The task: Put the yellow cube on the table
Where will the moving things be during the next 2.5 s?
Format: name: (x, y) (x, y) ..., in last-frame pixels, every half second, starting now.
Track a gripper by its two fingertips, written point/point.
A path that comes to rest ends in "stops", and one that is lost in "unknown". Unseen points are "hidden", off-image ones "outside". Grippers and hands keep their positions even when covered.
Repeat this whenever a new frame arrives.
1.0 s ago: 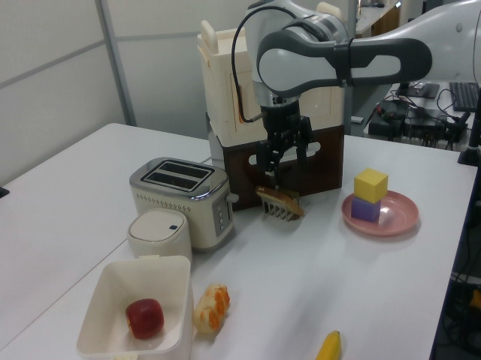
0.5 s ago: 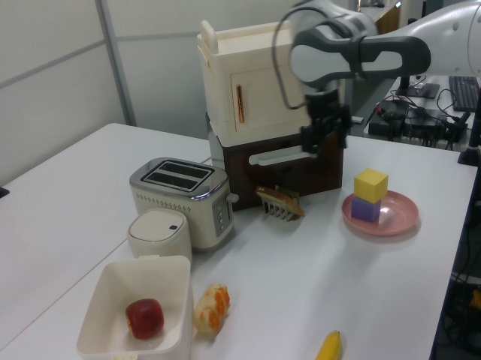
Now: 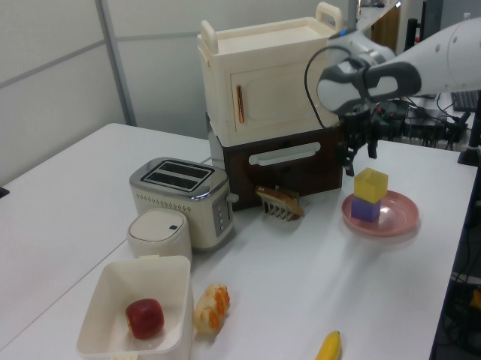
yellow cube: (371, 185) (371, 185) (368, 179) (321, 210) (308, 239) (315, 239)
gripper: (373, 157)/(351, 174) (377, 176)/(358, 193) (377, 174)/(368, 184) (326, 206)/(314, 219) (307, 218)/(286, 241) (292, 184)/(267, 204)

